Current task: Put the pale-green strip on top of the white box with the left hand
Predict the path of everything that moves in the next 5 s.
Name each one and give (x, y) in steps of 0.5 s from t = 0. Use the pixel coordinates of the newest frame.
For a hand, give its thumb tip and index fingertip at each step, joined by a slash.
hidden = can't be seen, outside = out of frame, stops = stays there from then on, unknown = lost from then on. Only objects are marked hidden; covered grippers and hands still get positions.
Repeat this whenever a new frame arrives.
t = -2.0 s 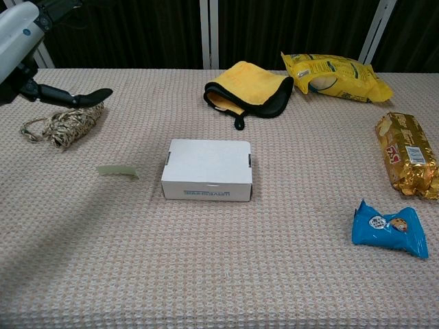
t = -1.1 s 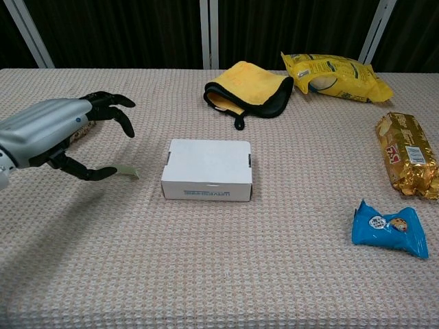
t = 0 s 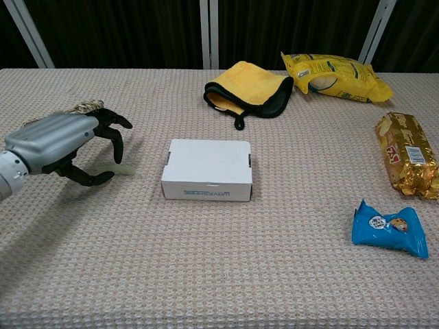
pale-green strip: (116, 169) (115, 170) (115, 169) (120, 157) (163, 152) (188, 158) (194, 165) (199, 165) (208, 164) stops
left robot hand: (112, 173)/(118, 162) (112, 171)/(114, 166) (112, 169)/(113, 164) (117, 154)/(118, 150) (159, 150)/(161, 146) (185, 156)/(187, 151) (193, 157)/(205, 148) (197, 153)/(225, 122) (200, 158)/(230, 114) (194, 142)/(221, 94) (173, 169)/(195, 124)

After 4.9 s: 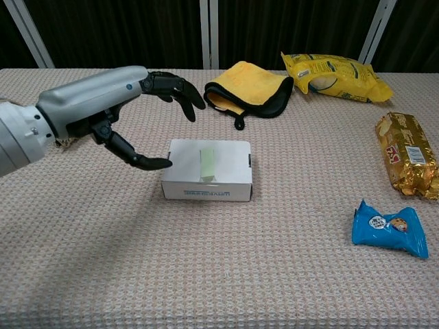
left robot hand: (171, 163)/(193, 120) (183, 199)/(207, 146) (193, 199)/(212, 148) (192, 200)/(209, 151) (191, 200)/(207, 152) (191, 198)/(208, 150) (195, 197)/(213, 144) (194, 215)/(217, 154) (195, 223)/(217, 162) (196, 230)/(218, 169) (196, 235)/(218, 175)

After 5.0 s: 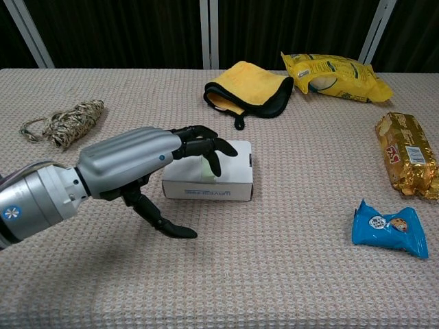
left robot hand: (196, 235)/(218, 175) (195, 236)/(216, 179) (196, 225)/(217, 166) (191, 230)/(210, 175) (190, 229)/(208, 175) (185, 228)/(203, 176) (183, 232)/(199, 181) (188, 230)/(204, 178) (189, 228)/(206, 178) (191, 224)/(207, 173) (192, 223)/(208, 172)

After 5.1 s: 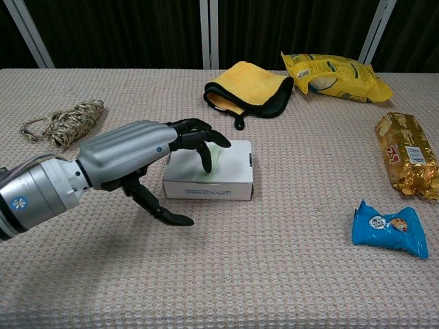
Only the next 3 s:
left robot hand: (192, 223)/(208, 172) (192, 228)/(211, 173) (191, 233)/(209, 179) (189, 236)/(206, 183) (189, 223)/(209, 165) (130, 161)/(150, 91) outside

